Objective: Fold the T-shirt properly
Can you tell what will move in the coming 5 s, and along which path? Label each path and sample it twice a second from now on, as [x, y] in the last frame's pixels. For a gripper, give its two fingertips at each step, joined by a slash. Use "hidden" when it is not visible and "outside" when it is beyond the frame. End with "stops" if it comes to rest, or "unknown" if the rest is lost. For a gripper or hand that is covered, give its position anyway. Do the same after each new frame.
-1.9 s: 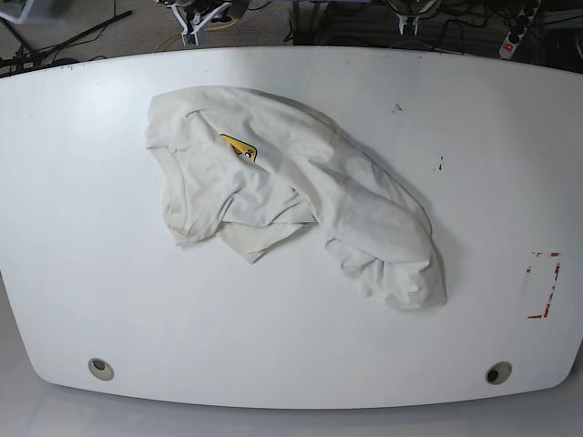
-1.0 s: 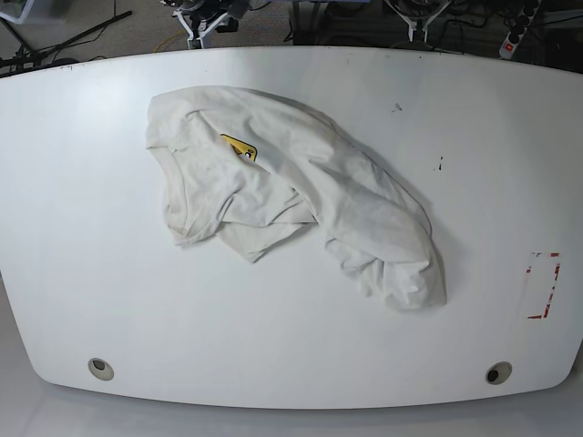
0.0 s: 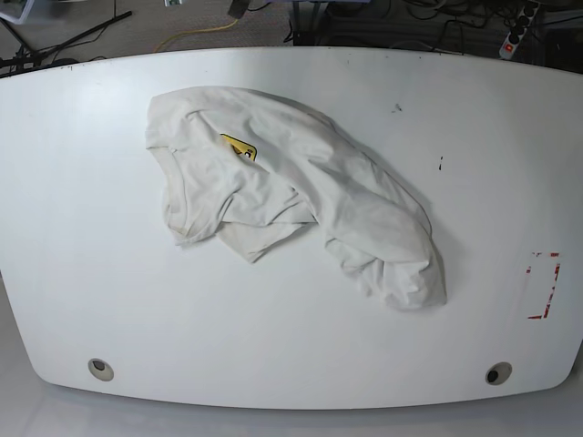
robot's left gripper: outside [459, 3]/outside [462, 19]/[426, 13] [471, 47]/[420, 39] [471, 55]/[421, 48] [471, 57]/[421, 50] [470, 57]/[421, 50] [470, 57]/[420, 50] [470, 58]/[421, 50] [471, 68]/[421, 61] [485, 106]/[434, 105]
robot's right gripper: outside outside [167, 34]/[159, 35] [171, 77]/[157, 78] [181, 118]/[151, 122] [163, 161]/[132, 164] [167, 215]/[129, 213] [182, 245]/[149, 237] [193, 253]/[164, 241] [196, 252]/[187, 248] [179, 244]/[176, 244]

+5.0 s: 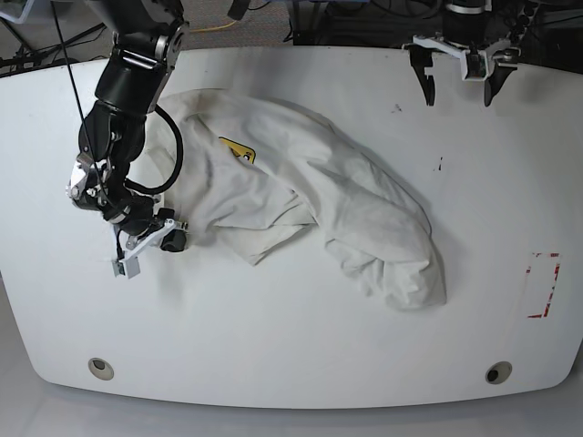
white printed T-shirt: [292, 191] [293, 189] [294, 188] [296, 186] [304, 172] [308, 158] [309, 154] [309, 154] [307, 156] [311, 157] [315, 157]
robot's left gripper: [485, 106]/[434, 105] [500, 204]/[452, 212] [473, 262]/[429, 271] [433, 252]/[408, 257] [442, 205]/[439, 205] [473, 167]/[438, 160] [548, 182]/[504, 178] [523, 200]/[483, 201] [501, 203]/[464, 206] [474, 207]/[473, 207] [510, 217]/[509, 217]
robot's right gripper: [179, 244]/[176, 244] [184, 211]/[181, 212] [182, 201]/[179, 201] [179, 196]/[176, 197] [164, 196]/[161, 196] [166, 197]/[163, 197] [168, 197]/[165, 197] [168, 197]/[165, 197] [168, 197]/[165, 197] [168, 196]/[165, 197] [154, 214]/[151, 214]

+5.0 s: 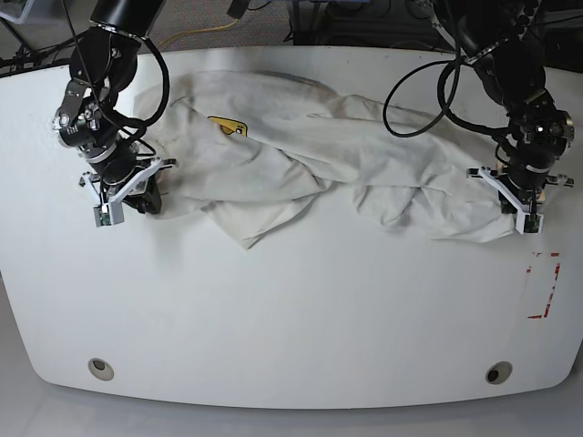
white printed T-shirt: [315, 157] [330, 251] [342, 316] [342, 267] [344, 220] [349, 183] [352, 177] stops
robot's left gripper: [510, 217]/[509, 217] [550, 280]/[549, 280] outside outside [568, 178]/[567, 178] [562, 132]/[561, 132] [578, 127]/[539, 120] outside/[543, 162] outside/[550, 219] [540, 235]/[505, 236] [547, 219]/[514, 223]
robot's right gripper: [154, 214]/[151, 214] [120, 310]/[116, 311] [80, 417]/[77, 417] [85, 352]/[82, 353] [131, 214]/[128, 214] [145, 158]/[142, 159] [149, 149]/[146, 149] [154, 147]/[151, 148] [161, 143]/[158, 143] stops

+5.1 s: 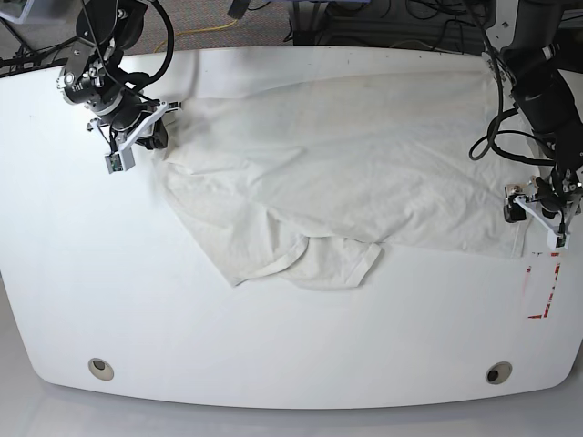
white printed T-shirt: [353, 173] [355, 172] [360, 167] [368, 164] [374, 165] [375, 169] [375, 227] [374, 300] [354, 343] [340, 347] [330, 301]
robot's left gripper: [544, 220]/[511, 223] [505, 226]/[496, 227] [514, 207]/[513, 207] [533, 235]/[532, 235] [555, 233]/[554, 233] [556, 239]/[555, 239] [532, 309]/[531, 309] [577, 389]/[576, 389] outside outside [562, 318]/[561, 318]
robot's right gripper: [161, 146]/[159, 147] [164, 146]/[161, 147] [163, 147]/[160, 147] [159, 171]/[156, 171] [180, 138]/[177, 138] [177, 147]/[175, 147] [132, 232]/[131, 232] [104, 347]/[102, 347] outside [73, 417]/[70, 418] [96, 297]/[94, 298]

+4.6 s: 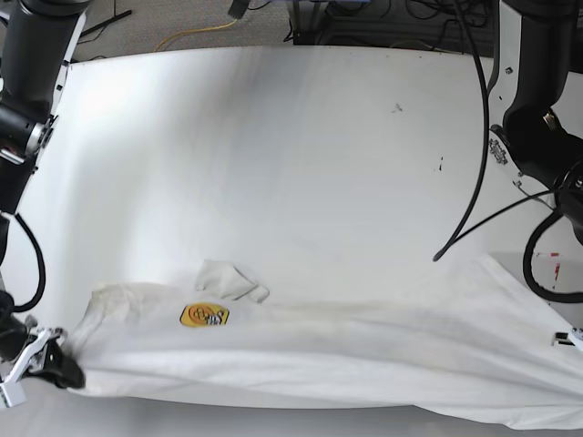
white printed T-shirt: [337, 348] [329, 289] [320, 231] [318, 215] [316, 209] [315, 203] [312, 198] stops
robot's left gripper: outside [561, 291]/[560, 291] [534, 187]/[533, 187] [529, 157]/[528, 157] [532, 151]/[531, 151] [533, 157]/[532, 157] [548, 188]/[546, 188] [538, 206]/[537, 206] [552, 222]/[526, 217] [565, 215]/[541, 212] [560, 253]/[535, 249]
robot's right gripper: [77, 387]/[75, 388] [100, 275]/[97, 276] [127, 185]/[125, 186] [135, 140]/[133, 140] [149, 134]/[130, 138] [163, 144]/[151, 147] [153, 126]/[153, 126] [146, 121]/[146, 121] [145, 122]/[144, 122] [145, 132]/[143, 133] [146, 131]/[143, 132]

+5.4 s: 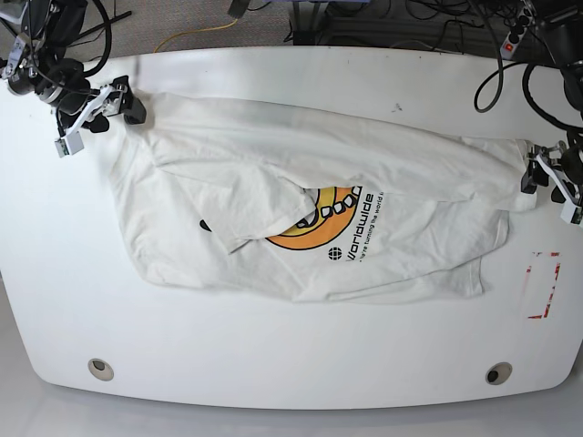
white printed T-shirt: [310, 202] [310, 202] [309, 201] [323, 181] [334, 162] stops
robot's left gripper: [553, 203]/[528, 196] [535, 184]/[509, 176] [516, 181]/[504, 178] [530, 138]/[526, 137] [555, 116]/[534, 109] [576, 153]/[549, 143] outside/[558, 194] [570, 210]/[542, 208] [546, 215]/[520, 212] [553, 241]/[527, 239] [540, 252]/[508, 254]
robot's right gripper: [139, 123]/[109, 128] [154, 102]/[124, 106] [140, 108]/[136, 109] [135, 102]/[131, 103] [152, 80]/[119, 93] [148, 133]/[109, 148] [151, 216]/[122, 222] [177, 253]/[149, 256] [190, 255]/[165, 256] [195, 252]/[193, 252] [196, 252]/[195, 252]

